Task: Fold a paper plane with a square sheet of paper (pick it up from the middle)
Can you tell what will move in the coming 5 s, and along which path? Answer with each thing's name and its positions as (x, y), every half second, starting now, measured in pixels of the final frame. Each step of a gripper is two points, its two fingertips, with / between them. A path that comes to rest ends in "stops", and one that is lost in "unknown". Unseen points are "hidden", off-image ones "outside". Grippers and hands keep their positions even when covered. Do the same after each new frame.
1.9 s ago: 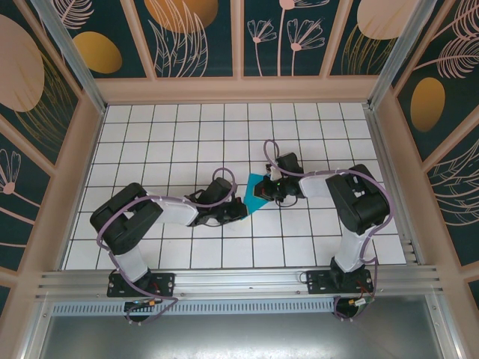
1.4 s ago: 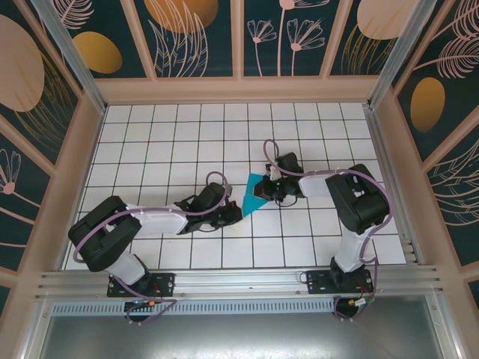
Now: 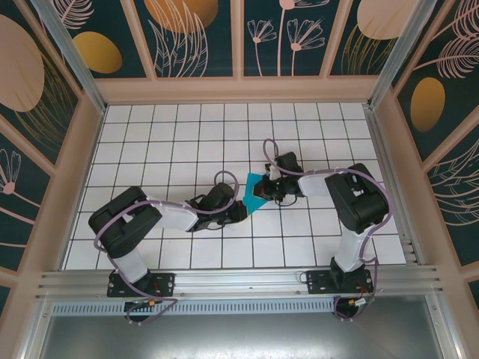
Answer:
blue folded paper: (257, 193) (257, 193) (257, 193) (257, 193) (256, 192) (256, 192) (256, 192) (256, 192) (253, 183) (250, 173) (247, 166)
robot's left gripper: (245, 214)/(246, 214) (242, 214)/(243, 214) (244, 211)/(245, 211) (245, 212)/(245, 212) (245, 212)/(245, 212) (243, 215)/(244, 214) (236, 193)/(253, 190) (209, 177)/(232, 171) (202, 181)/(224, 173) (207, 188)/(225, 178) (225, 175)/(232, 164)
robot's right gripper: (254, 194)/(254, 194) (254, 194)/(254, 194) (254, 194)/(254, 194) (252, 189)/(252, 189) (249, 198)/(249, 198) (271, 170)/(271, 170) (277, 171)/(284, 176) (260, 188)/(267, 194) (251, 190)/(256, 194) (248, 181)/(248, 182) (246, 157)/(246, 157)

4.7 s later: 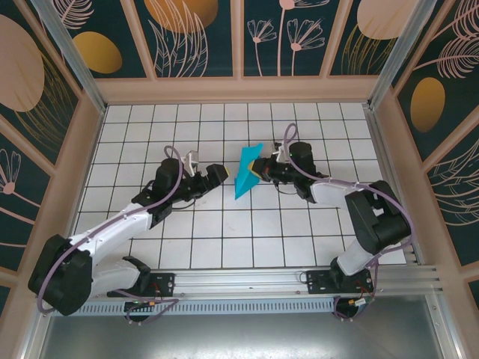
blue folded paper: (249, 169) (245, 164) (242, 160) (228, 153) (210, 165) (215, 180) (215, 180) (215, 180) (223, 186) (230, 189) (230, 189)
robot's left gripper: (214, 183)/(228, 173) (230, 175)/(235, 163) (235, 171)/(237, 166) (224, 166)/(225, 166) (201, 181)/(202, 181) (218, 181)/(239, 180) (179, 182)/(201, 170) (170, 193)/(190, 179) (177, 190)/(197, 177) (191, 196)/(208, 183) (210, 203)/(221, 193)
robot's right gripper: (249, 167)/(249, 167) (243, 154)/(243, 154) (240, 155)/(240, 156) (248, 149)/(254, 158) (266, 156)/(281, 163) (276, 167)/(291, 175) (218, 184)/(226, 186) (210, 190)/(218, 190) (231, 202)/(237, 199) (231, 193)/(239, 193) (236, 195)/(243, 196)

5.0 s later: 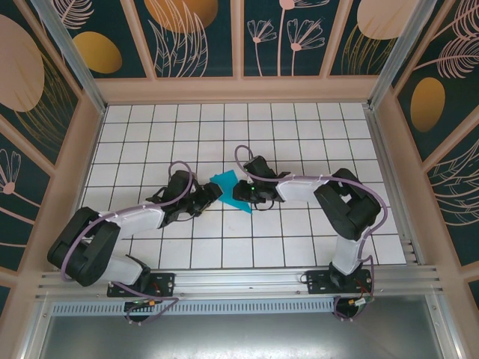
blue folded paper: (230, 189) (231, 189) (232, 189) (232, 189) (233, 189) (233, 189) (233, 189) (232, 189) (229, 189) (223, 187) (219, 190)
robot's left gripper: (209, 203)/(221, 193) (217, 202)/(224, 195) (221, 199)/(227, 193) (224, 198)/(229, 193) (229, 195)/(229, 195) (229, 195)/(229, 195) (229, 194)/(230, 194) (229, 194)/(230, 194) (224, 190)/(228, 186) (202, 181)/(209, 172) (208, 188)/(213, 182)
robot's right gripper: (236, 195)/(243, 196) (240, 194)/(245, 196) (241, 194)/(246, 196) (241, 194)/(246, 196) (241, 193)/(248, 195) (241, 196)/(250, 191) (235, 206)/(243, 198) (235, 205)/(240, 199) (238, 201)/(238, 201) (234, 196)/(234, 195) (225, 198)/(226, 198)

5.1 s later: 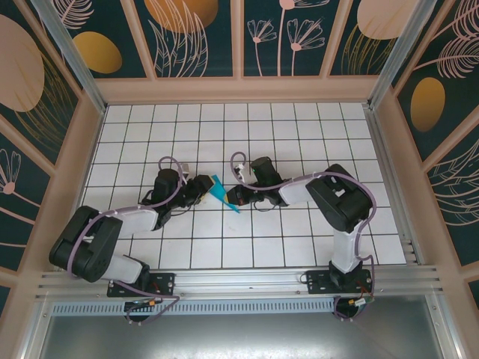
robot's left gripper: (210, 189)/(214, 182) (217, 192)/(221, 187) (219, 195)/(223, 190) (219, 196)/(223, 191) (220, 196)/(224, 191) (220, 195)/(223, 191) (220, 195)/(223, 191) (219, 183)/(223, 178) (220, 192)/(224, 188) (223, 195)/(226, 191) (223, 197)/(226, 194)

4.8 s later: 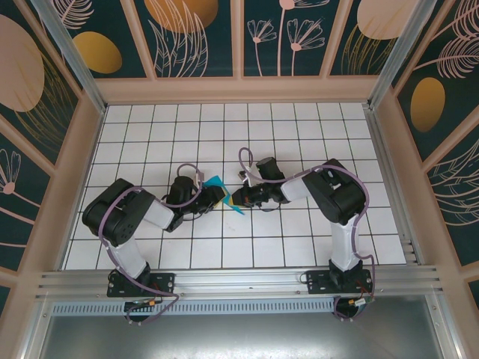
robot's right gripper: (230, 203)/(230, 203) (229, 203)/(231, 203) (234, 204)/(235, 205) (235, 205)/(236, 205) (238, 207)/(238, 207) (238, 207)/(238, 207) (238, 207)/(238, 207) (240, 204)/(242, 204) (234, 199)/(235, 199) (231, 202)/(232, 202) (233, 204)/(233, 204)

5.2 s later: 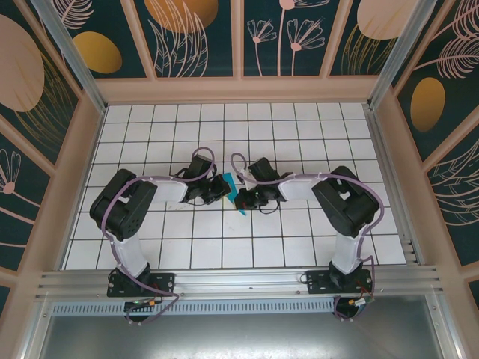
robot's left gripper: (228, 192)/(228, 192) (228, 192)/(229, 192) (228, 191)/(229, 190) (227, 189)/(231, 186) (221, 175)/(228, 174) (223, 183)/(226, 182) (222, 185)/(225, 184) (221, 185)/(224, 185) (216, 180)/(218, 179) (202, 167)/(207, 165) (186, 166)/(199, 158)
robot's right gripper: (236, 207)/(236, 207) (245, 217)/(245, 217) (240, 202)/(241, 202) (238, 204)/(238, 204) (238, 204)/(238, 204) (238, 204)/(238, 204) (238, 204)/(238, 204) (238, 205)/(239, 205) (239, 205)/(240, 205) (239, 205)/(240, 205) (242, 171)/(252, 172)

